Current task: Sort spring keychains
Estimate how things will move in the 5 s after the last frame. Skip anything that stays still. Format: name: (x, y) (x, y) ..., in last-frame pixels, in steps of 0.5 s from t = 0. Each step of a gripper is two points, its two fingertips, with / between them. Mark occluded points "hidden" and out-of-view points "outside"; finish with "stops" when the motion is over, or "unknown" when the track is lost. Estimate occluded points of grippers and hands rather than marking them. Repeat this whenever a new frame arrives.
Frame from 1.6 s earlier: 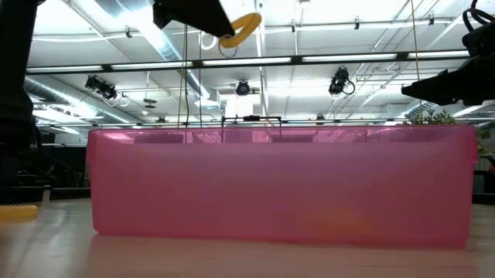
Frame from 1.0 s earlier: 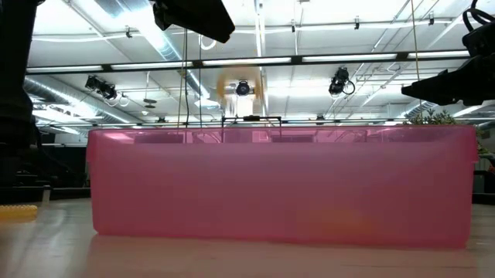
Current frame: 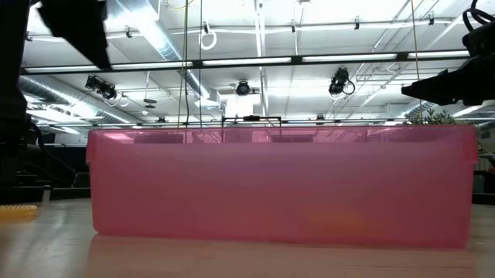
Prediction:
yellow spring keychain: (17, 212) (17, 212) (17, 212) (18, 210) (20, 205) (82, 152) (181, 64) (232, 32) (246, 38) (252, 42) hidden
left gripper: (104, 42)/(110, 70) outside outside outside (2, 219)/(6, 210) (76, 164)/(79, 158) (187, 71)/(186, 72) (241, 36)/(236, 40) (253, 33)/(247, 40) (246, 16)/(242, 35) (192, 1)/(198, 25)

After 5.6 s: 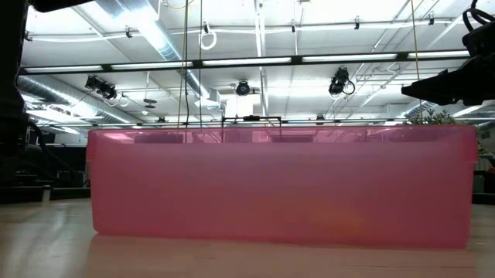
black spring keychain: hidden hidden hidden hidden hidden hidden hidden hidden (269, 78) (267, 104) hidden
left gripper: outside outside outside outside outside outside outside outside (271, 71)/(267, 73) (268, 97)/(263, 100) (278, 127)/(273, 127)

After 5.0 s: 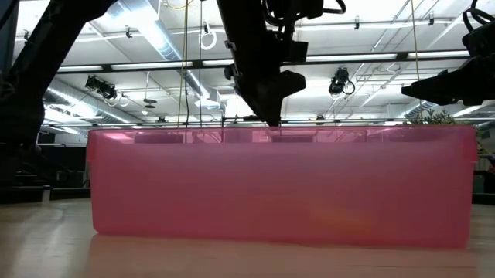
left gripper: (278, 127)/(273, 127) (234, 96)/(230, 97) (201, 120)/(190, 124) (176, 154)/(159, 158) (165, 188)/(150, 189) (170, 170)/(166, 170) (210, 108)/(206, 108) (241, 75)/(237, 79) (241, 77)/(236, 84) (241, 80)/(235, 89) (221, 69)/(218, 84)

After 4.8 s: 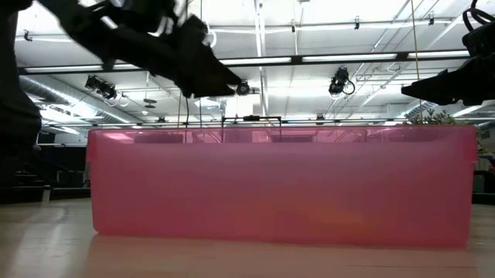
left gripper: (241, 81)/(234, 93) (191, 51)/(193, 70) (150, 30)/(159, 54) (146, 46)/(155, 67) (138, 70)/(154, 85) (142, 71)/(155, 87) stops
right gripper: (402, 89)/(401, 92) (402, 89)/(401, 92) (402, 89)/(401, 92) (401, 88)/(401, 92) (398, 87)/(398, 90) (401, 80)/(399, 84) (412, 42)/(406, 52) (422, 12)/(412, 26) outside outside outside

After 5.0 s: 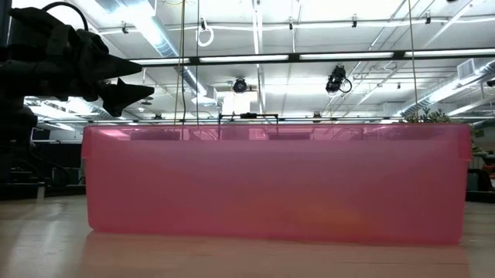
right gripper: outside (456, 42)/(447, 32) outside outside outside outside (371, 60)/(370, 64) (352, 57)/(351, 66) (320, 52)/(317, 69) (322, 73)/(317, 83) (351, 131)/(340, 124)

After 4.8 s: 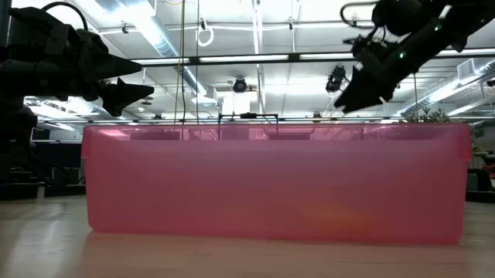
black spring keychain: hidden hidden hidden (329, 109) (316, 66) (312, 53) hidden hidden hidden hidden hidden
right gripper: (343, 111)/(334, 105) (362, 161)/(350, 153) (365, 176)/(362, 175) (336, 93)/(335, 95) (326, 47)/(326, 50) (324, 33)/(324, 36) (329, 23)/(320, 46) (327, 23)/(321, 39) (325, 23)/(322, 29) (326, 20)/(324, 25) (326, 18)/(325, 22)

